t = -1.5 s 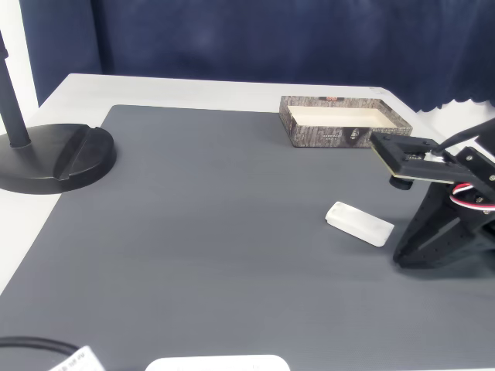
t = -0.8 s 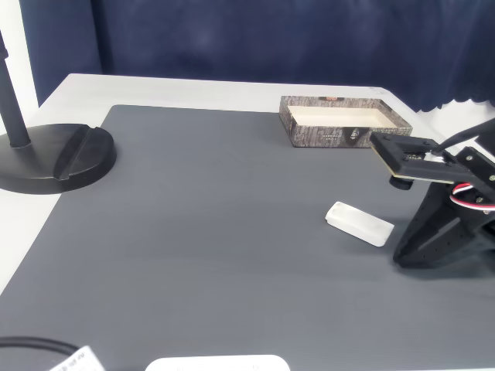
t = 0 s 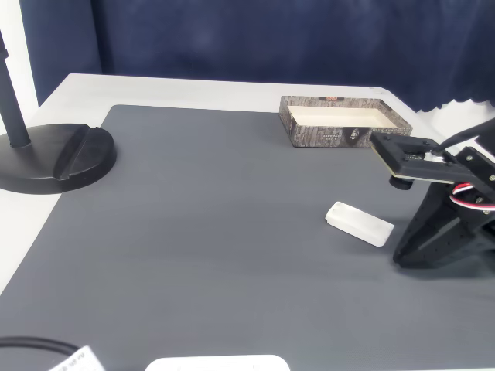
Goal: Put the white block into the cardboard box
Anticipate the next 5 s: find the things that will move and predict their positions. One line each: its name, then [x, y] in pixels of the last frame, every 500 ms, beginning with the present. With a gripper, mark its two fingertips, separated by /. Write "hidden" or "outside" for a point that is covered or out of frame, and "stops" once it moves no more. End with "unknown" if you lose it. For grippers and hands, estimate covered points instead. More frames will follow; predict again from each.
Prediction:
black robot gripper: [401, 264]/[395, 258] [402, 265]/[396, 259] [402, 265]/[396, 259] [407, 241]/[402, 235] [407, 227]/[402, 221] [403, 220]/[399, 213] [398, 212]/[397, 206] [390, 207]/[389, 200] [379, 206]/[379, 199] [368, 206]/[369, 199] [357, 206]/[359, 199]

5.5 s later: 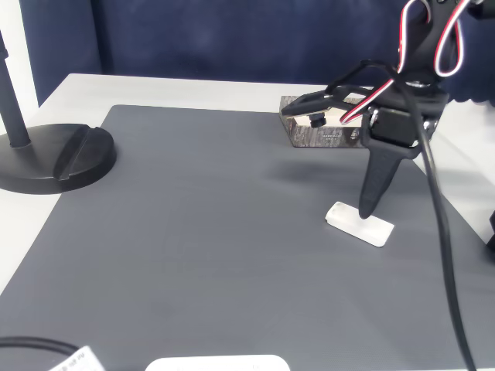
white block: [360, 224] [360, 224] [360, 224] [360, 224] [360, 224] [360, 224] [365, 224] [371, 225] [369, 200] [362, 158] [355, 116]
black robot gripper: [364, 217]/[367, 206] [360, 222]/[365, 207] [356, 226]/[364, 208] [356, 231]/[364, 211] [357, 236]/[366, 214] [358, 240]/[367, 218] [364, 239]/[372, 218] [370, 238]/[376, 218] [369, 212]/[374, 193] [362, 168]/[368, 152] [355, 124]/[361, 110]

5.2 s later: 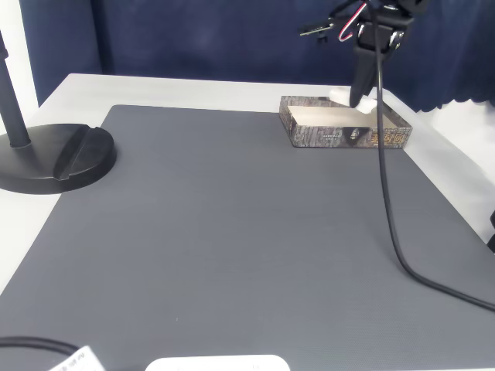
white block: [353, 100] [351, 102] [350, 104] [348, 106] [344, 116] [341, 122] [340, 122] [339, 124] stops
black robot gripper: [353, 107]/[359, 94] [354, 109]/[355, 95] [355, 111]/[352, 96] [356, 113]/[348, 97] [351, 122]/[344, 107] [348, 127]/[342, 113] [346, 128]/[341, 114] [354, 114]/[349, 101] [361, 101]/[358, 89] [373, 114]/[370, 104] [390, 146]/[385, 139]

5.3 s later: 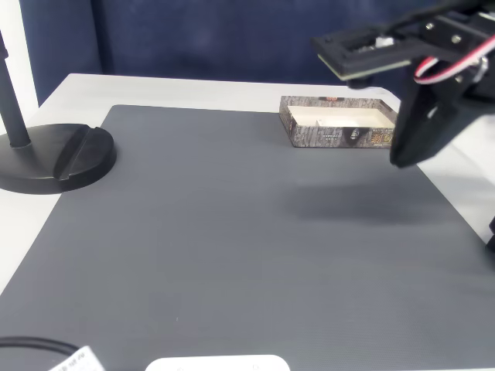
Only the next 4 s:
black robot gripper: [400, 165]/[394, 160] [415, 210]/[408, 204] [411, 234]/[403, 228] [401, 253]/[394, 247] [398, 261]/[391, 255] [400, 262]/[394, 256] stops

